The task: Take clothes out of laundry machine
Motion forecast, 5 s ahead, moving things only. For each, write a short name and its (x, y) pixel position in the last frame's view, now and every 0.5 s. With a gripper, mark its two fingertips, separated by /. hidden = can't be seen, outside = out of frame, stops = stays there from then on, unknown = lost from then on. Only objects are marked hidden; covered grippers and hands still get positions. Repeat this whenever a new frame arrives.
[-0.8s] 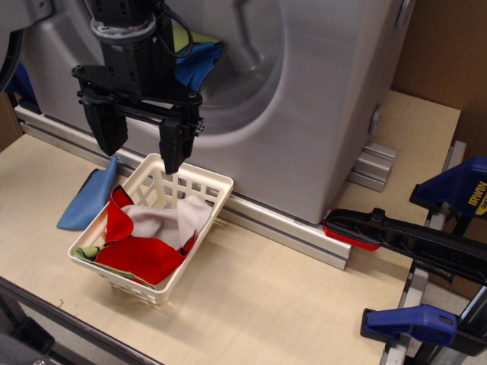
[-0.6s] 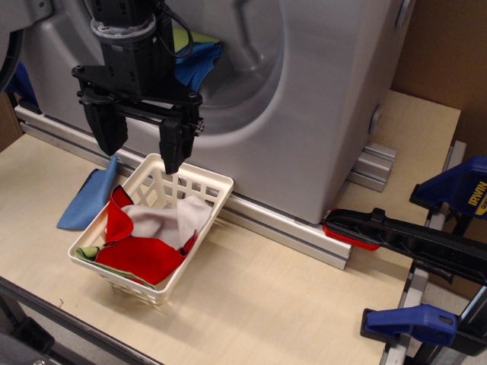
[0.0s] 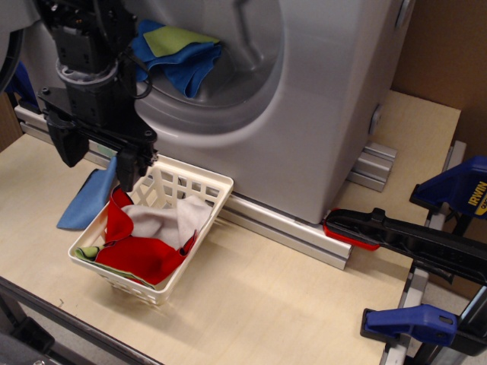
blue cloth: (167, 61) (167, 61) (167, 61) (167, 61) (162, 69) (156, 80) (147, 97) (157, 110) (162, 196) (158, 231) (153, 223)
green cloth: (177, 40) (177, 40) (177, 40) (177, 40) (173, 50) (169, 63) (158, 78) (160, 62) (166, 140) (156, 187) (142, 193)
black robot gripper: (72, 166)/(127, 190) (91, 111)/(142, 135) (110, 67)/(156, 91) (148, 35)/(189, 60) (158, 47)/(190, 66) (159, 68)/(180, 79) (152, 91)/(165, 98) (133, 87)/(146, 93) (133, 167)/(146, 173) (127, 217)/(138, 222) (109, 216)/(131, 224)

